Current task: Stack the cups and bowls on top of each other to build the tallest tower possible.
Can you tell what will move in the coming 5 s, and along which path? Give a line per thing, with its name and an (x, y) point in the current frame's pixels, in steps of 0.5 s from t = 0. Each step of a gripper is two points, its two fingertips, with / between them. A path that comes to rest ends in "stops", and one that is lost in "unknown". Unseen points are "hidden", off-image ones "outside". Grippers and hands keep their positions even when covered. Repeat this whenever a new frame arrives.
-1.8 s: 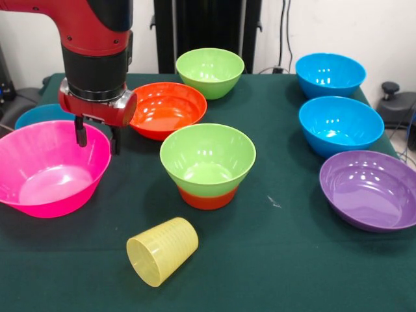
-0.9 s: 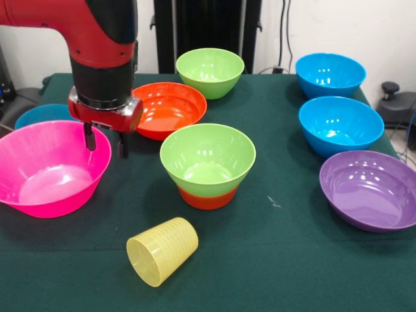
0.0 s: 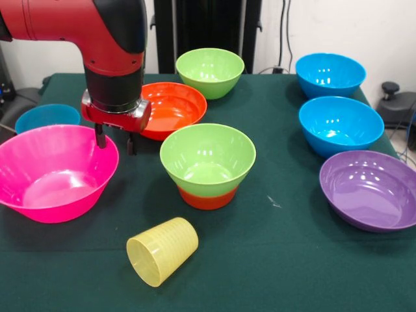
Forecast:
large pink bowl: (55, 173) (56, 175) (57, 175) (57, 175) (57, 175) (57, 175) (60, 170) (60, 170) (57, 142) (55, 152) (51, 162)
small teal bowl: (48, 128) (48, 128) (48, 128) (48, 128) (48, 128) (48, 128) (48, 128) (48, 128) (54, 113) stops
gripper: (130, 155)/(108, 149) (127, 155)/(105, 150) (125, 155)/(103, 149) (125, 156)/(103, 150) (125, 156)/(103, 151) (126, 157)/(104, 151) (131, 159)/(109, 154) (131, 159)/(109, 154) (121, 156)/(116, 155) (120, 155)/(115, 154) (116, 153)/(110, 152)

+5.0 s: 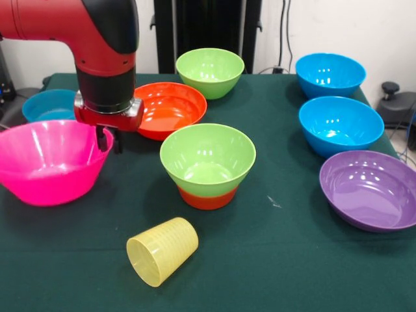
large pink bowl: (51, 162) (52, 153) (56, 128) (61, 114) (72, 105) (93, 94) (117, 84) (133, 80) (136, 75) (135, 68) (146, 61)
gripper: (114, 153)/(110, 152) (100, 127)/(100, 127) (110, 99)/(110, 99) (122, 88)/(122, 88) (142, 80)/(142, 80) (166, 66)/(166, 66) (187, 60)/(187, 60) (196, 57)/(196, 57) (193, 55)/(193, 55) (191, 50)/(191, 50) (198, 44)/(198, 44)

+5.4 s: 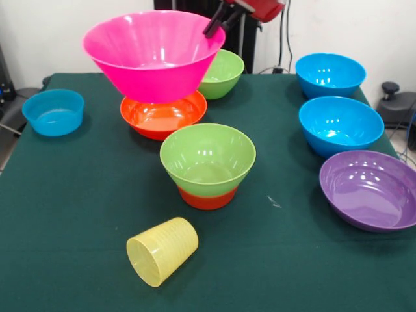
large pink bowl: (155, 56) (168, 63) (179, 72) (170, 81) (172, 91) (179, 97) (191, 101) (199, 106) (192, 107) (185, 108) (186, 111)
gripper: (210, 41)/(210, 41) (233, 44)/(233, 44) (240, 55)/(240, 55) (230, 67)/(230, 67) (231, 78)/(231, 78) (238, 84)/(238, 84) (249, 88)/(249, 88) (259, 94)/(259, 94) (249, 100)/(249, 100) (239, 102)/(239, 102) (239, 107)/(239, 107)

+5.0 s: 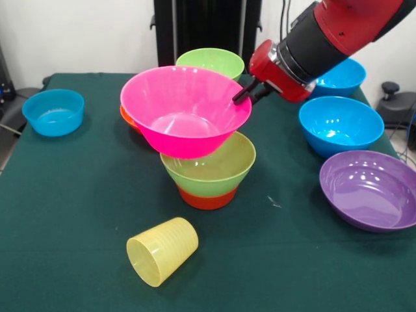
large pink bowl: (186, 111) (190, 111) (194, 112) (198, 113) (197, 115) (194, 118) (196, 123) (202, 130) (206, 137) stops
gripper: (239, 107)/(239, 107) (243, 113)/(243, 113) (248, 114)/(248, 114) (252, 114)/(252, 114) (254, 117)/(254, 117) (250, 120)/(250, 120) (253, 123)/(253, 123) (261, 130)/(261, 130) (275, 140)/(263, 133) (280, 145)/(257, 130) (280, 145)/(257, 130)

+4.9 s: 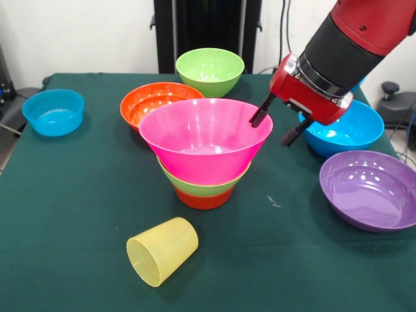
gripper: (280, 145)/(258, 130) (277, 141)/(254, 126) (264, 109)/(239, 93) (214, 68)/(191, 51) (183, 69)/(160, 53) (192, 78)/(169, 63) (204, 84)/(180, 70) (209, 84)/(184, 71) (202, 73)/(177, 60) (202, 70)/(176, 58) (181, 74)/(156, 62)

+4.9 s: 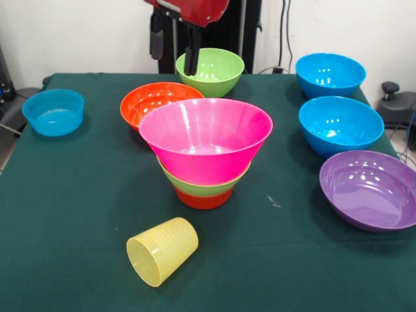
gripper: (184, 73)/(160, 61) (156, 77)/(132, 64) (134, 82)/(109, 69) (133, 95)/(108, 82) (132, 95)/(108, 83) (132, 88)/(108, 76) (146, 64)/(122, 52) (168, 51)/(144, 40) (187, 53)/(164, 43) (228, 56)/(205, 48) (245, 56)/(222, 48)

